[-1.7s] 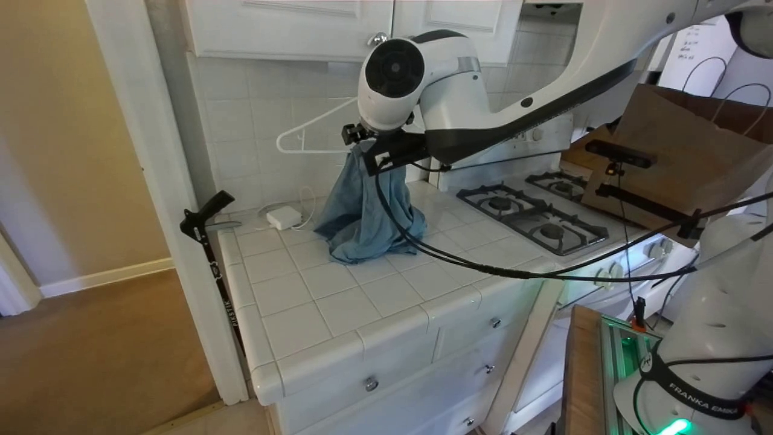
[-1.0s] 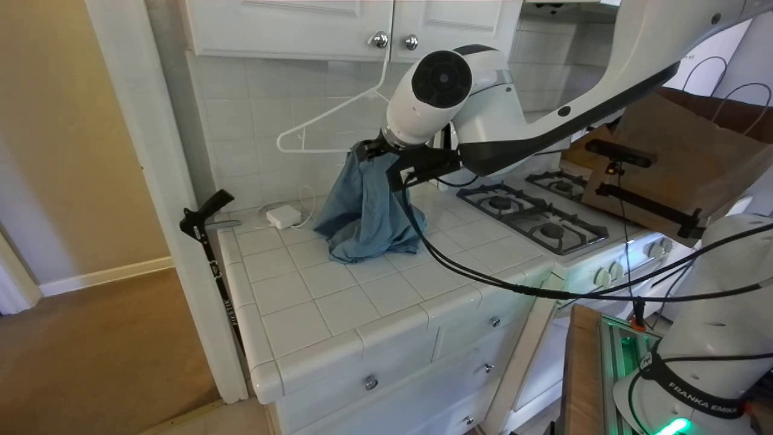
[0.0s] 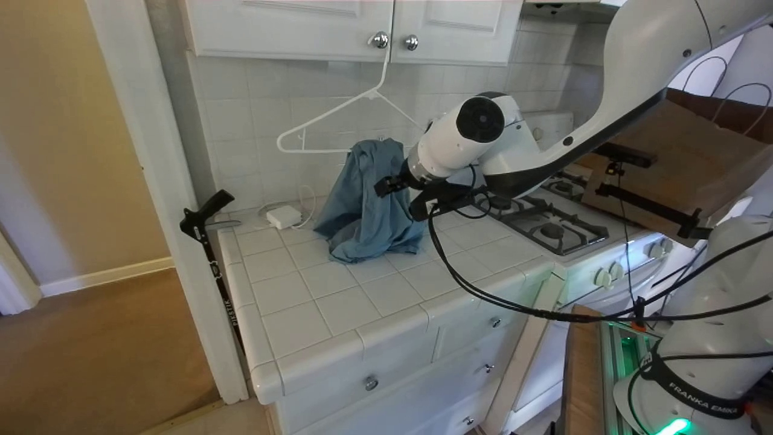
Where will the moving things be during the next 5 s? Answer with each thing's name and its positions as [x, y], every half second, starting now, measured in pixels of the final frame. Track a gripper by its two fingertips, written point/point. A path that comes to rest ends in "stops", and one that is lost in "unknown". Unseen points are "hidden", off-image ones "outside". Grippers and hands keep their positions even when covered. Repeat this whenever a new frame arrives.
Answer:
blue cloth: [370, 208] [370, 208] [370, 208] [370, 207] [369, 205] [368, 200] [368, 193] [370, 186] [372, 179] [365, 179] [362, 183]
gripper: [412, 185]/[381, 194] [412, 198]/[384, 207] [402, 211]/[388, 217] [389, 214]/[389, 214] [385, 201]/[384, 202] [381, 171]/[380, 171] [380, 143]/[380, 143] [383, 118]/[382, 118] [380, 104]/[380, 104] [371, 111]/[370, 111] [366, 124]/[366, 124]

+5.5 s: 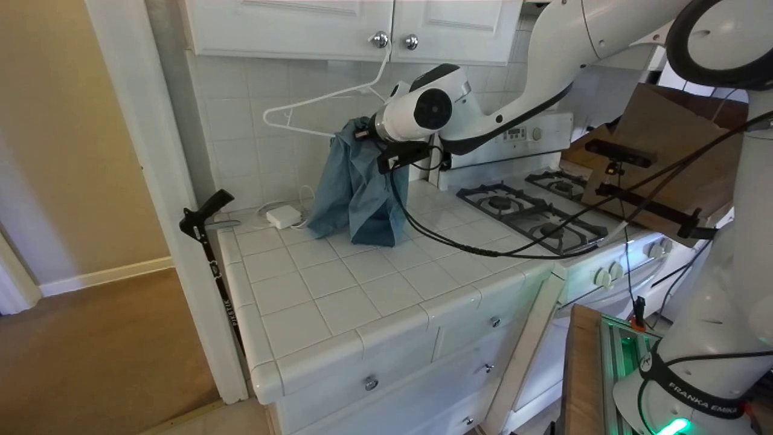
blue cloth: [360, 186] [357, 191] [355, 195] [350, 197] [343, 197] [336, 199] [344, 201] [370, 199] [381, 191] stops
white plastic hanger: [348, 106] [346, 108] [344, 109] [341, 107] [335, 105] [331, 104] [338, 106] [356, 112] [364, 113] stops
gripper: [365, 133]/[364, 134] [363, 139]/[363, 139] [362, 148]/[361, 148] [370, 140]/[360, 145] [369, 130]/[343, 140] [365, 133]/[336, 139] [367, 142]/[338, 145] [382, 139]/[368, 142] [380, 134]/[379, 135] [382, 125]/[381, 125] [386, 128]/[379, 130]

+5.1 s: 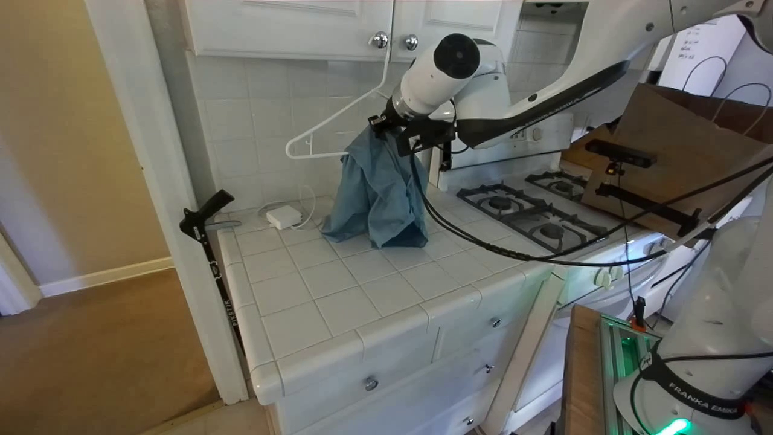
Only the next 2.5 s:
gripper: [387, 127]/[378, 130] [395, 128]/[369, 135] [400, 140]/[368, 146] [408, 135]/[375, 140] [423, 132]/[389, 135] unknown

